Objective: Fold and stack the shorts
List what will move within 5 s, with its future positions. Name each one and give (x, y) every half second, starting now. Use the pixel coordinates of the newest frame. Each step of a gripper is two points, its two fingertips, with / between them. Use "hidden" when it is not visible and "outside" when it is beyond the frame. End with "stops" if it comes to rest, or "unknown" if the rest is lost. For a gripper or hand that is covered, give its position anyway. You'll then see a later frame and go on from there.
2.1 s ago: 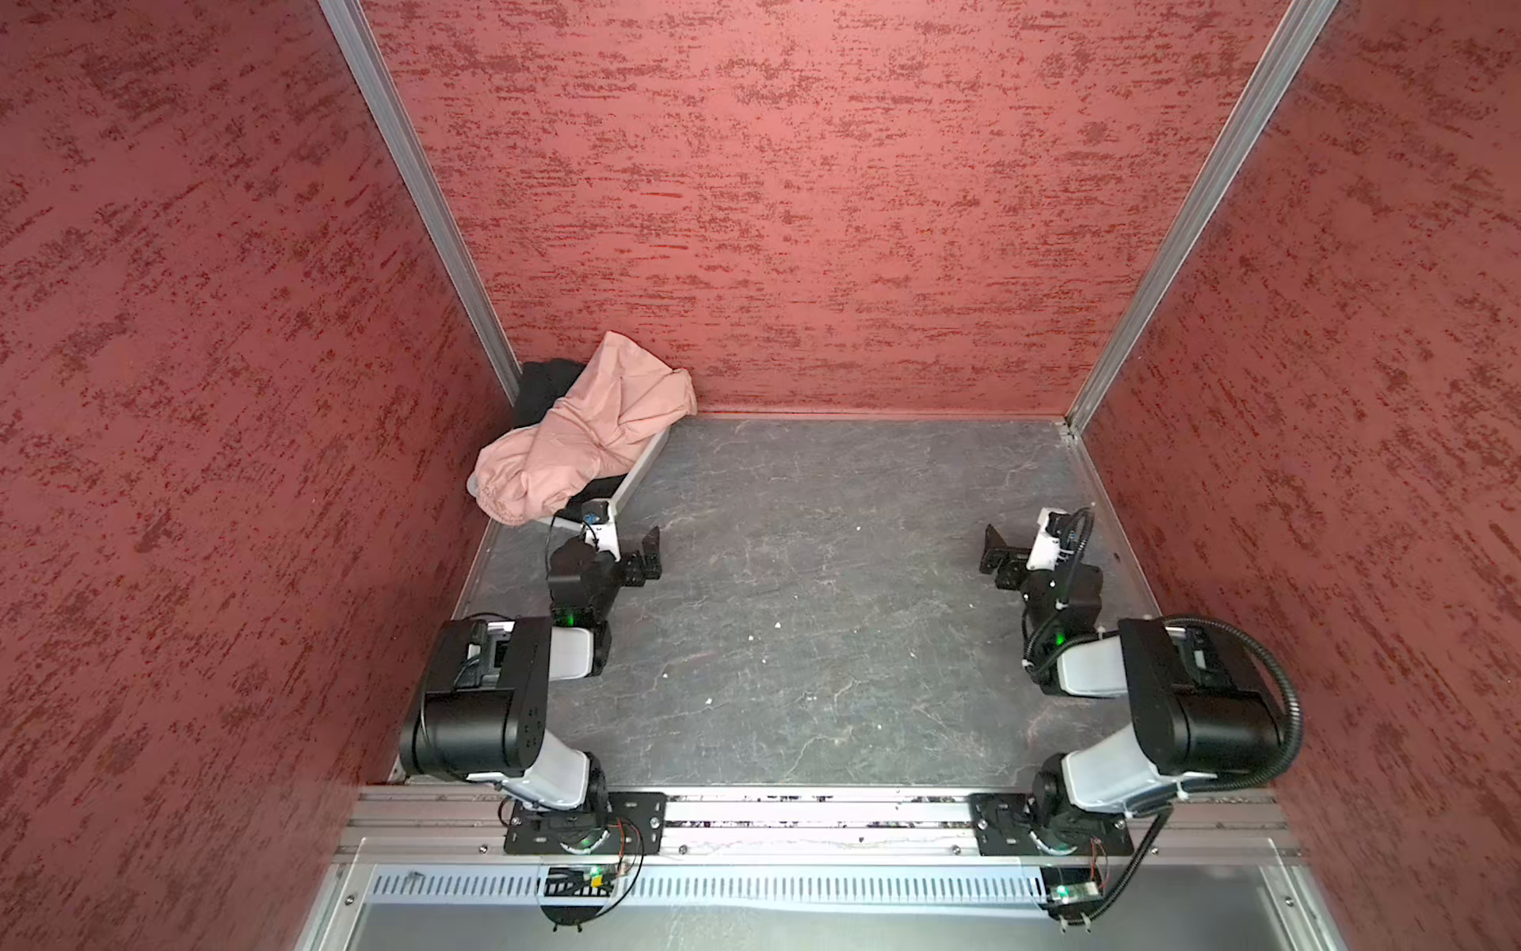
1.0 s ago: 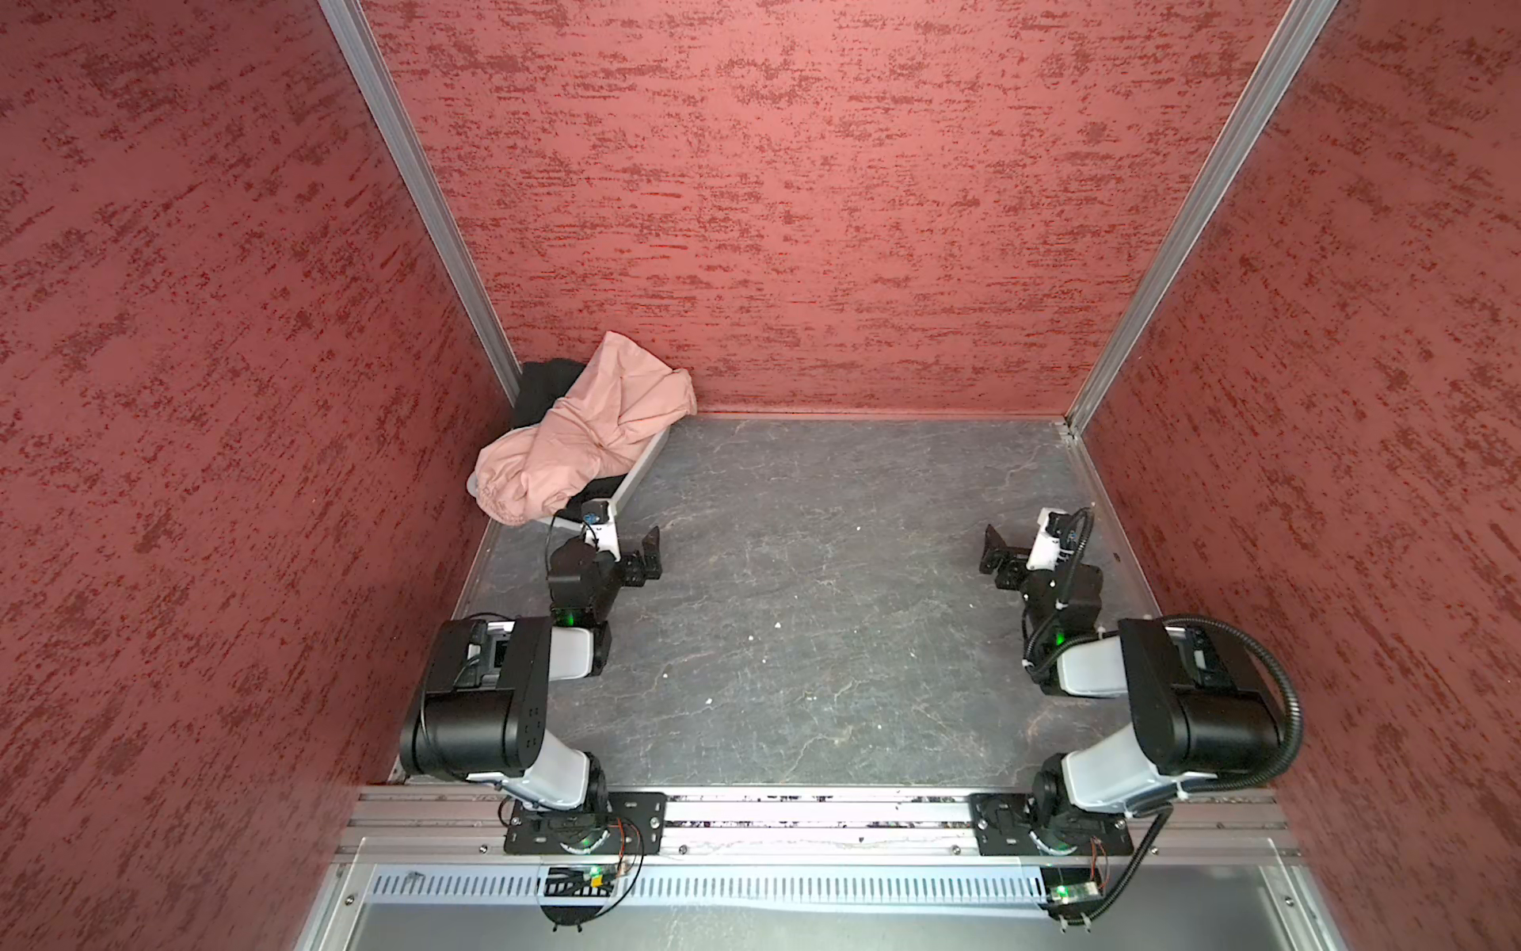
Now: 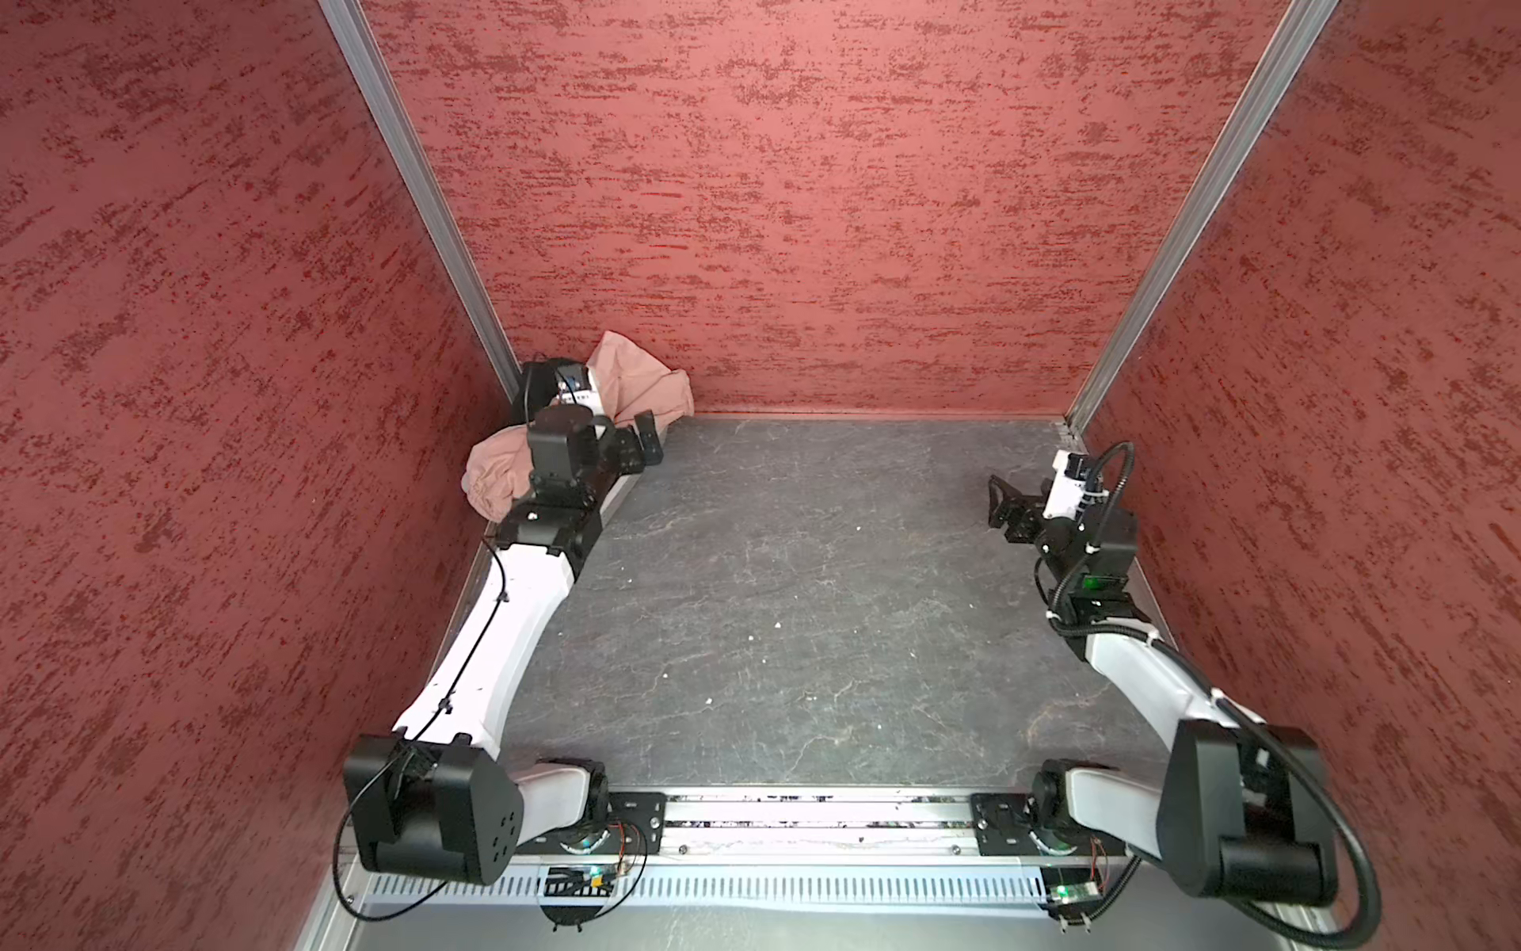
pink shorts: (585, 430) (587, 428) (589, 426) (594, 423) (694, 442) (820, 528) (823, 541) (806, 542) (812, 549) (832, 565) (837, 568)
robot's left gripper: (584, 424)/(648, 414) (544, 479)/(603, 462) (546, 490)/(573, 482) (566, 466)/(567, 465) (697, 376)/(699, 376) (800, 451)/(801, 452) (688, 500)/(742, 502) (642, 547)/(701, 541) (643, 545)/(696, 527) (660, 523)/(709, 505) (682, 519)/(727, 501)
robot's right gripper: (990, 479)/(1038, 482) (916, 509)/(957, 501) (901, 523)/(940, 514) (898, 525)/(937, 516) (901, 507)/(941, 498) (919, 477)/(968, 469) (855, 545)/(895, 524) (810, 626)/(842, 589) (842, 594)/(842, 594) (886, 546)/(929, 540) (929, 525)/(963, 534)

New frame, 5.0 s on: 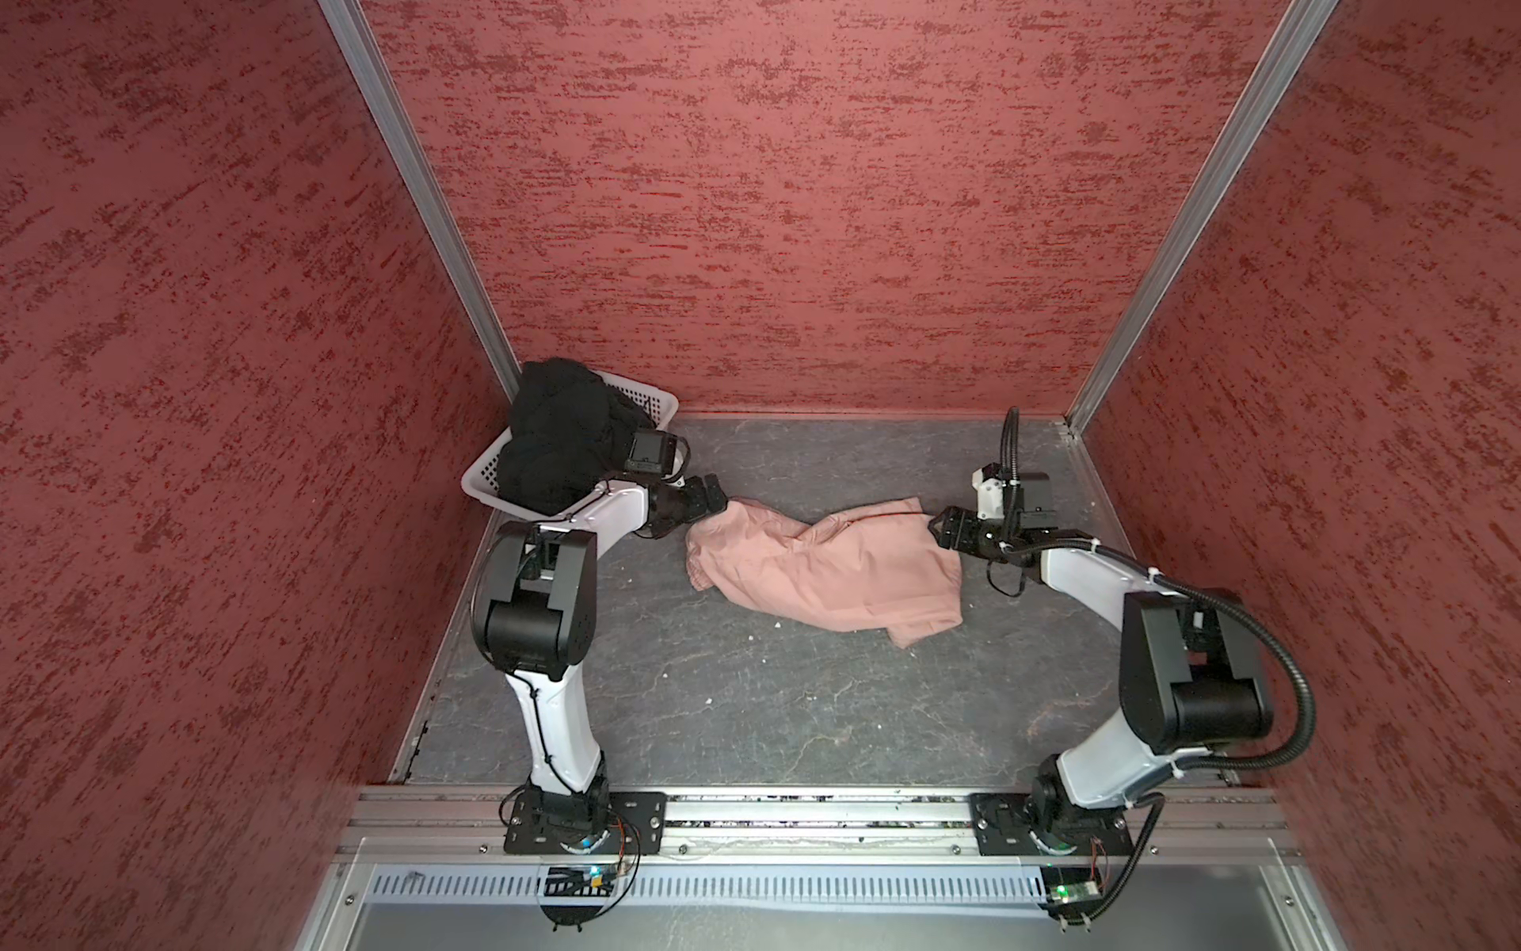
pink shorts: (837, 568) (837, 563) (827, 544) (834, 549) (838, 545) (837, 488) (825, 459) (822, 530) stops
robot's left gripper: (682, 519)/(727, 501) (720, 503)/(721, 502) (692, 470)/(718, 463) (689, 509)/(724, 495) (723, 495)/(723, 495) (736, 401)/(736, 401) (717, 424)/(718, 424) (643, 531)/(700, 526) (626, 580)/(676, 558) (643, 579)/(689, 557) (678, 556)/(680, 555)
robot's right gripper: (929, 525)/(963, 534) (934, 509)/(935, 509) (956, 499)/(956, 499) (984, 520)/(984, 520) (982, 518)/(982, 518) (973, 432)/(973, 432) (990, 434)/(991, 434) (992, 498)/(1027, 504) (914, 462)/(949, 466) (862, 443)/(891, 440) (845, 441)/(846, 441)

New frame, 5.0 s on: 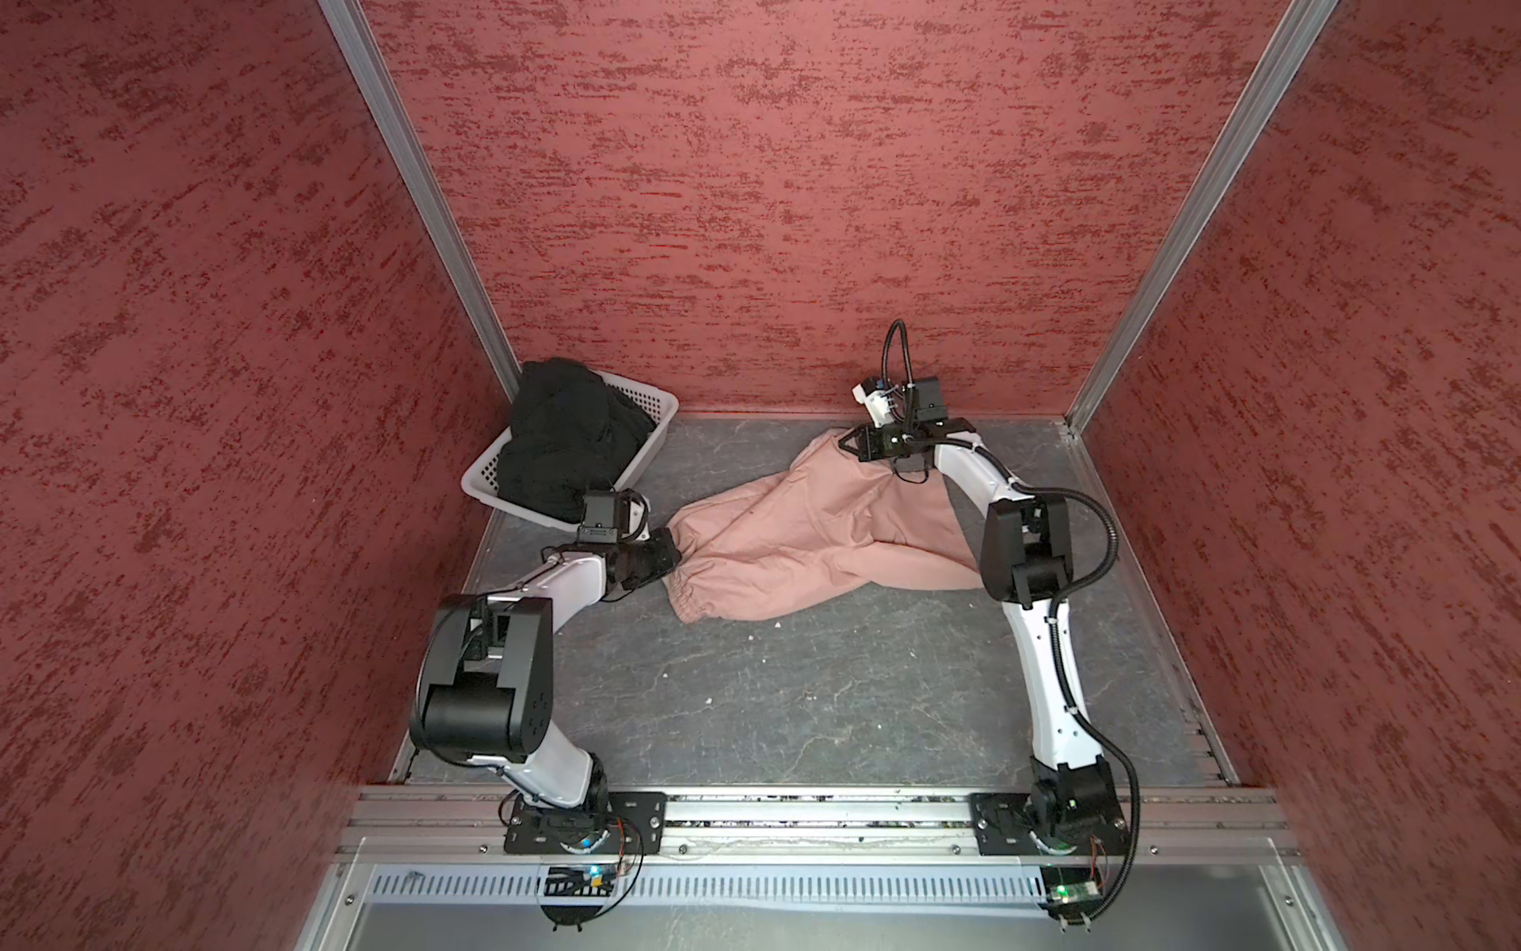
pink shorts: (822, 533) (820, 523) (825, 558) (837, 575) (841, 572) (864, 552) (917, 501) (925, 518) (927, 525) (929, 525) (882, 454)
robot's left gripper: (678, 556)/(680, 555) (636, 518)/(667, 507) (633, 564)/(681, 542) (661, 532)/(701, 513) (692, 523)/(707, 517) (725, 426)/(725, 426) (735, 333)/(735, 333) (738, 520)/(780, 512) (771, 513)/(801, 503) (806, 490)/(808, 489) (769, 352)/(771, 352)
robot's right gripper: (845, 441)/(846, 441) (901, 412)/(901, 412) (943, 547)/(943, 547) (954, 558)/(954, 558) (950, 551)/(950, 551) (975, 461)/(975, 461) (1008, 358)/(1008, 358) (1002, 480)/(1002, 480) (999, 502)/(999, 502) (998, 502)/(998, 502) (992, 397)/(992, 397)

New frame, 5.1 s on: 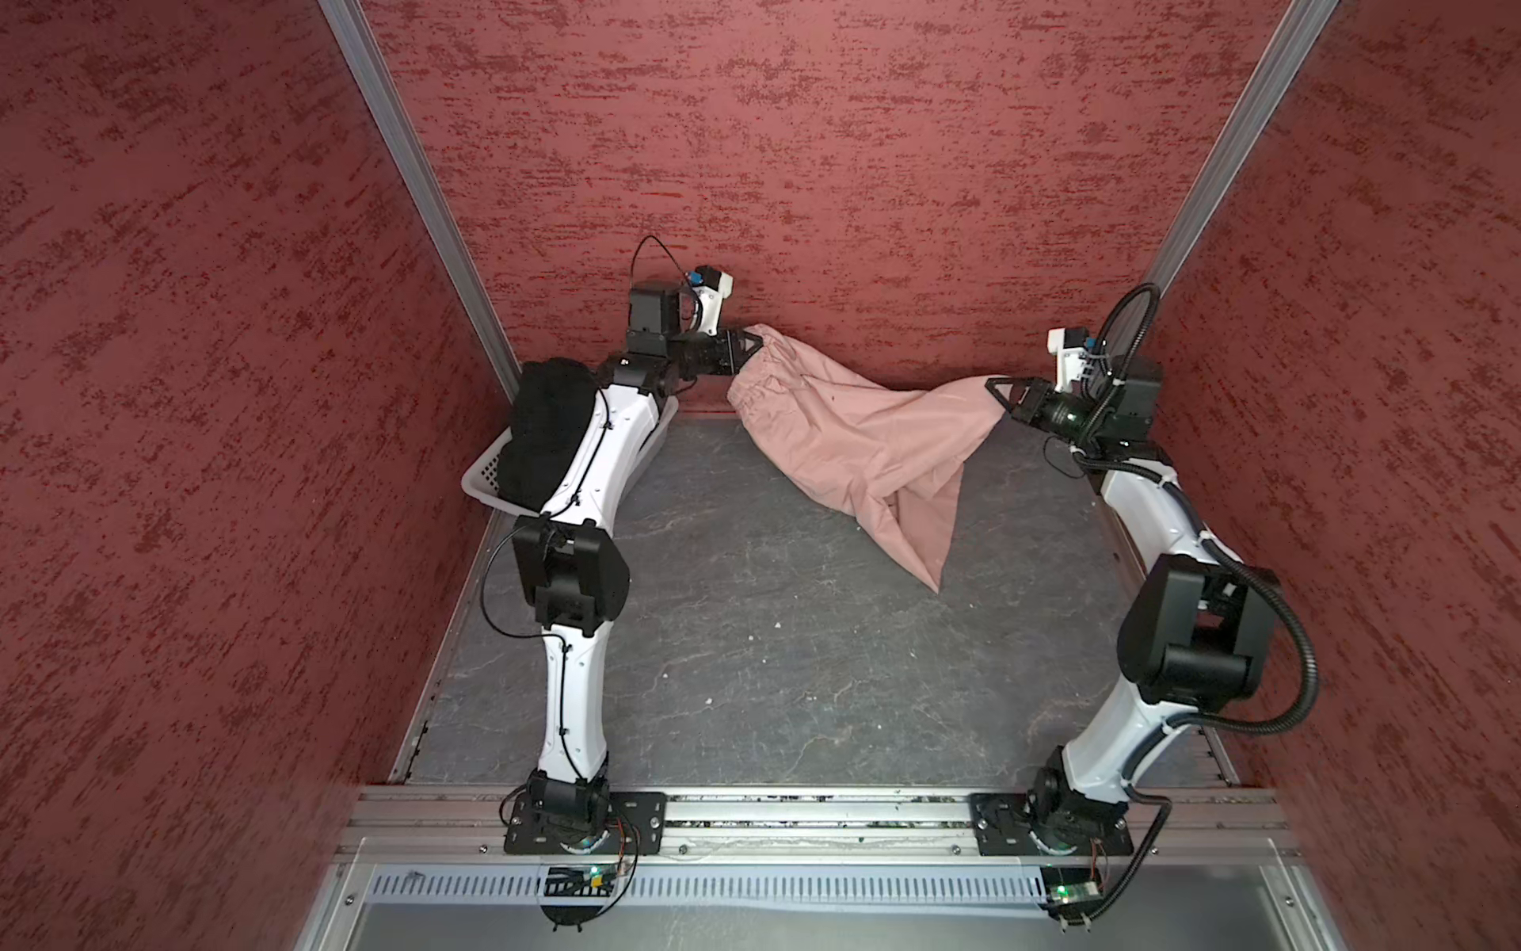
pink shorts: (872, 440) (856, 505) (845, 556) (844, 559) (844, 559) (844, 559) (841, 557) (840, 557) (840, 559) (829, 547) (818, 507)
robot's left gripper: (761, 342)/(762, 342) (715, 502)/(728, 502) (659, 538)/(710, 526) (661, 555)/(709, 538) (681, 539)/(723, 521) (703, 520)/(712, 516) (705, 493)/(708, 492) (701, 488)/(703, 487) (706, 500)/(708, 499) (704, 491)/(707, 491) (681, 414)/(689, 414)
robot's right gripper: (992, 380)/(992, 380) (988, 508)/(1000, 513) (991, 522)/(1021, 543) (930, 574)/(962, 588) (888, 609)/(924, 614) (883, 592)/(889, 590) (893, 569)/(893, 569) (899, 597)/(943, 592) (884, 669)/(928, 675) (890, 623)/(890, 623) (979, 432)/(979, 432)

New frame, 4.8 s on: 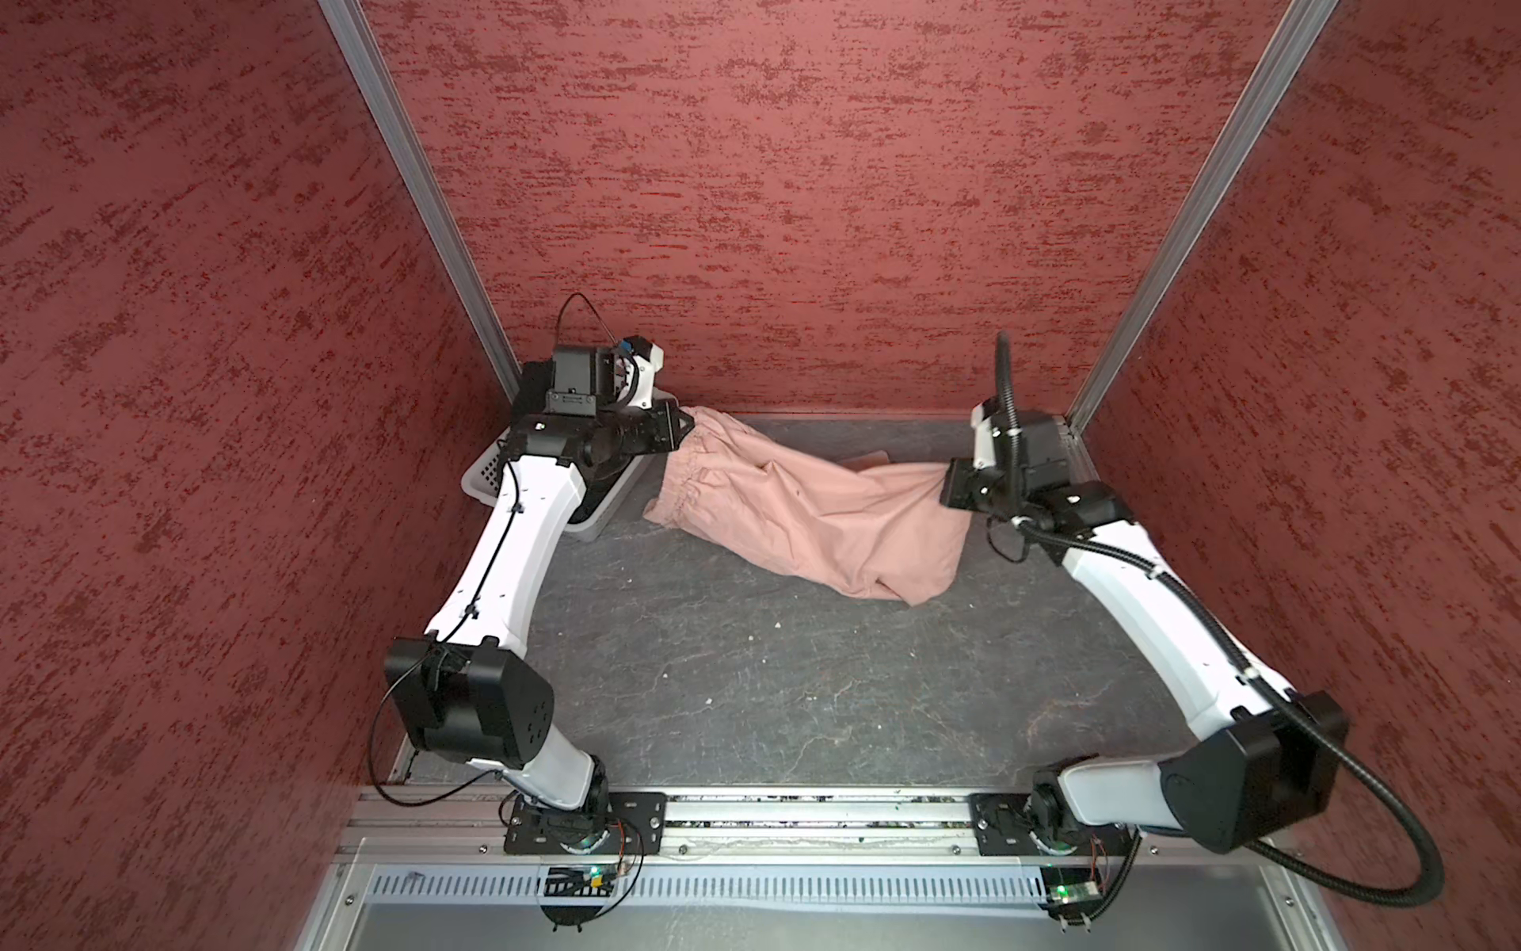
pink shorts: (813, 511) (827, 502) (875, 447) (870, 483) (801, 571) stops
robot's left gripper: (685, 423)/(692, 422) (700, 435)/(706, 436) (706, 372)/(712, 374) (652, 390)/(657, 390) (665, 473)/(668, 473) (674, 451)/(703, 448) (631, 513)/(686, 501) (633, 603)/(685, 581) stops
robot's right gripper: (947, 477)/(947, 477) (1013, 477)/(1013, 477) (1156, 349)/(1156, 349) (1121, 307)/(1121, 307) (946, 422)/(946, 422) (914, 402)/(941, 404) (947, 499)/(983, 509) (934, 645)/(973, 662) (946, 680)/(951, 683) (925, 606)/(933, 609) (935, 706)/(968, 722)

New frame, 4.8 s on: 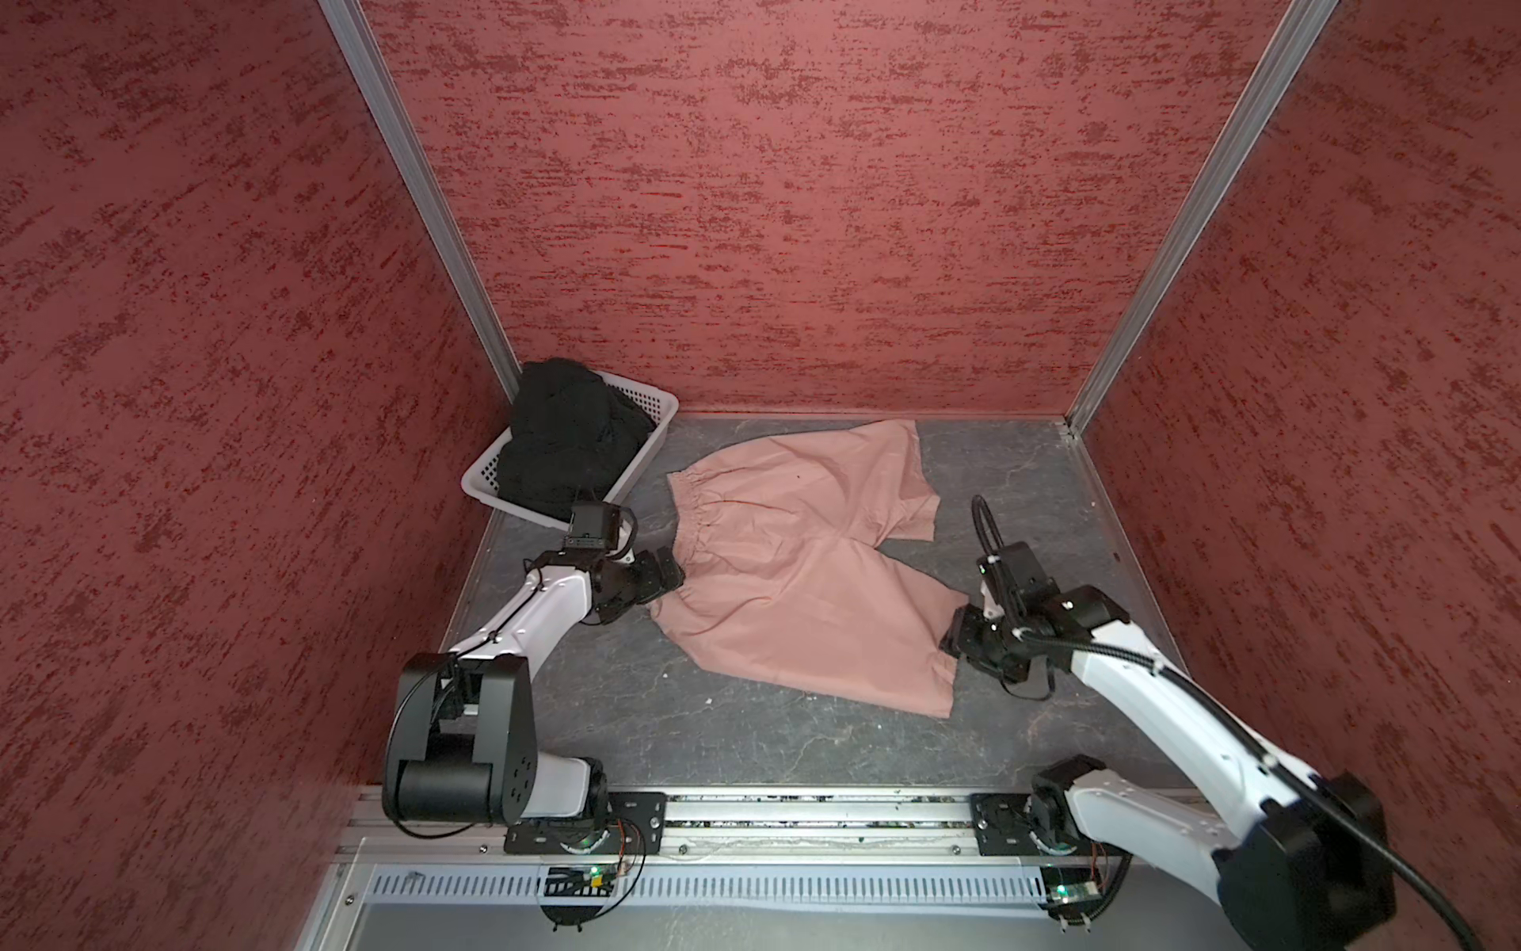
pink shorts: (803, 566) (803, 566) (802, 560) (799, 554) (797, 547) (807, 570) (817, 592) stops
robot's left gripper: (634, 601)/(682, 576) (634, 599)/(681, 574) (635, 599)/(682, 575) (637, 592)/(685, 569) (641, 588)/(687, 565) (642, 591)/(688, 567) (643, 590)/(689, 567) (643, 588)/(690, 566) (632, 583)/(681, 561) (653, 502)/(699, 486) (674, 505)/(715, 493)
robot's right gripper: (939, 649)/(971, 664) (926, 707)/(956, 722) (933, 693)/(934, 694) (930, 645)/(930, 646) (927, 611)/(927, 612) (944, 673)/(945, 675) (946, 633)/(976, 654) (959, 621)/(993, 638) (959, 584)/(998, 599) (921, 477)/(952, 488) (932, 494)/(959, 505)

